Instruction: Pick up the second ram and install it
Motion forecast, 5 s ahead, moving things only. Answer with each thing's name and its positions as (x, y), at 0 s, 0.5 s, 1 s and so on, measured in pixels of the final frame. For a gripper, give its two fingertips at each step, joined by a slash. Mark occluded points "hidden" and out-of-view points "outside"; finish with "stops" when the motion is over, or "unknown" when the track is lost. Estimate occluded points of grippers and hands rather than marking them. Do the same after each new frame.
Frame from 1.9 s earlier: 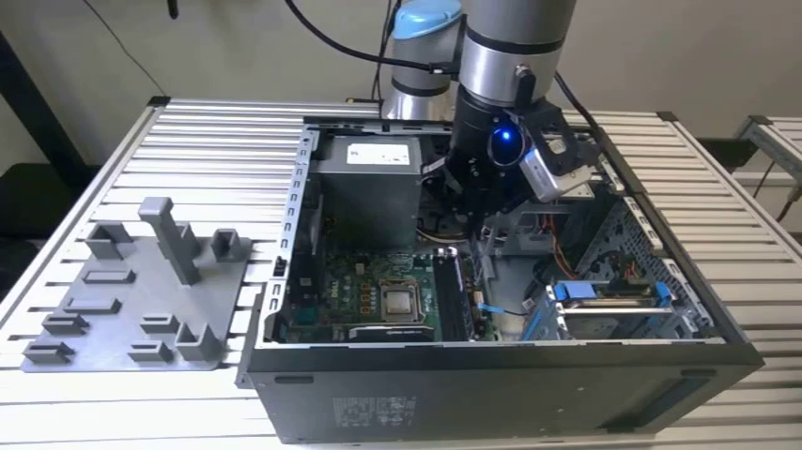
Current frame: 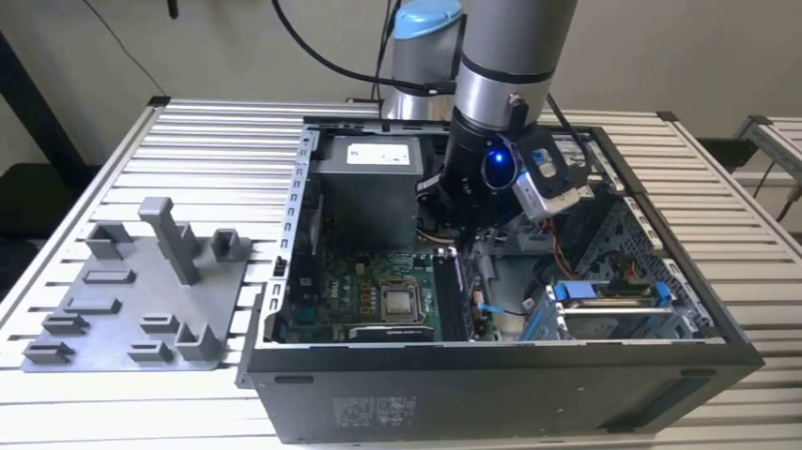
RAM stick: (465, 270) (463, 273) (460, 276) (458, 279) (456, 282) (453, 285) (451, 288) (449, 291) (448, 294) stops
gripper: (467, 246)/(463, 246) (467, 246)/(463, 246) (465, 248)/(462, 248) (462, 251)/(458, 251) (460, 256)/(457, 256) (458, 260)/(455, 261) (456, 265)/(452, 265) (454, 269)/(450, 269) (452, 271)/(448, 271) (450, 277)/(447, 277) (450, 282)/(447, 282)

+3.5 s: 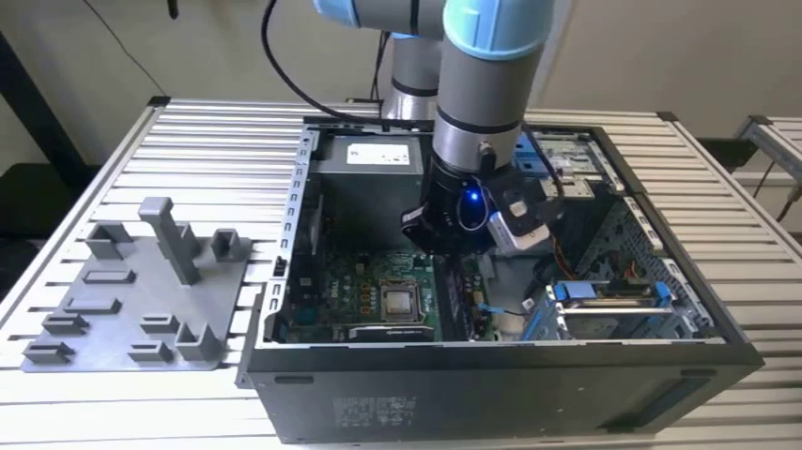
gripper: (454, 269)/(450, 269) (452, 271)/(448, 271) (450, 277)/(447, 277) (450, 282)/(447, 282) stops

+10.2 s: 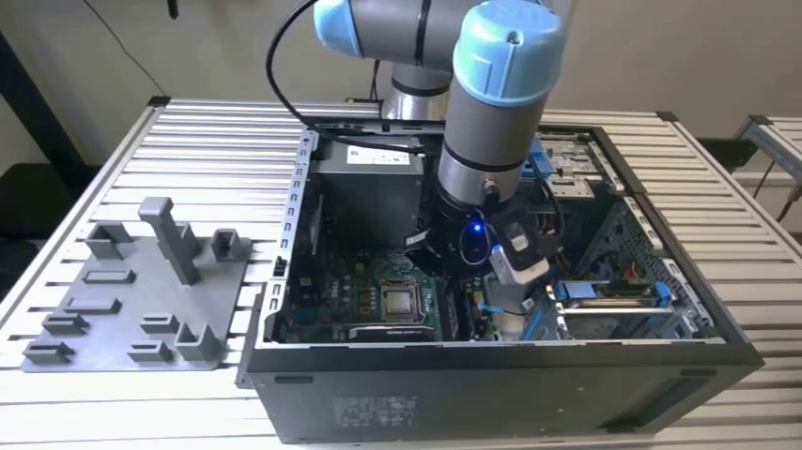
gripper: (455, 289)/(451, 289) (454, 290)/(451, 290) (454, 290)/(451, 290) (454, 290)/(451, 290) (458, 290)/(448, 290) (460, 280)/(450, 280) (462, 274)/(452, 274) stops

